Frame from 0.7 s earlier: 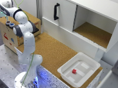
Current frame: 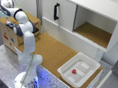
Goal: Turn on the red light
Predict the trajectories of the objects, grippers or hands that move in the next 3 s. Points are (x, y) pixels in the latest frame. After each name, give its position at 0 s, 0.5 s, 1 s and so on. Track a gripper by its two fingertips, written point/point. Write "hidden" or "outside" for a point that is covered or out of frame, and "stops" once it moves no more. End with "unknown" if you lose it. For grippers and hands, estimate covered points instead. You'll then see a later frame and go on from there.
gripper: (8, 18)/(8, 18) (8, 15)/(7, 15) (16, 15)/(10, 16) (24, 16)/(17, 16) (27, 18)/(20, 18) (33, 24)/(26, 22) (35, 28)/(28, 26)

